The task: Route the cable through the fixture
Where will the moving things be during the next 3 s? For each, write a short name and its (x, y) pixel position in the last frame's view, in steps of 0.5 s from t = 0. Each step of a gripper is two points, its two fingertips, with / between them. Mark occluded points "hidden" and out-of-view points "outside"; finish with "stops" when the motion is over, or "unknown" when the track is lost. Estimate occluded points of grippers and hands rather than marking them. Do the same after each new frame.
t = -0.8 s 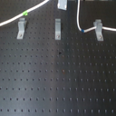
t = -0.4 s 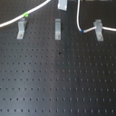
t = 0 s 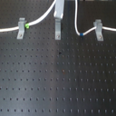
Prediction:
white cable with tape marks: (60, 19) (60, 22) (59, 25) (59, 26) (58, 26) stops
robot gripper: outside (58, 4)/(65, 5) (58, 13)/(64, 14) (55, 18)/(61, 18) (53, 19)/(58, 19) (49, 20)/(55, 20) (45, 24)/(51, 24)

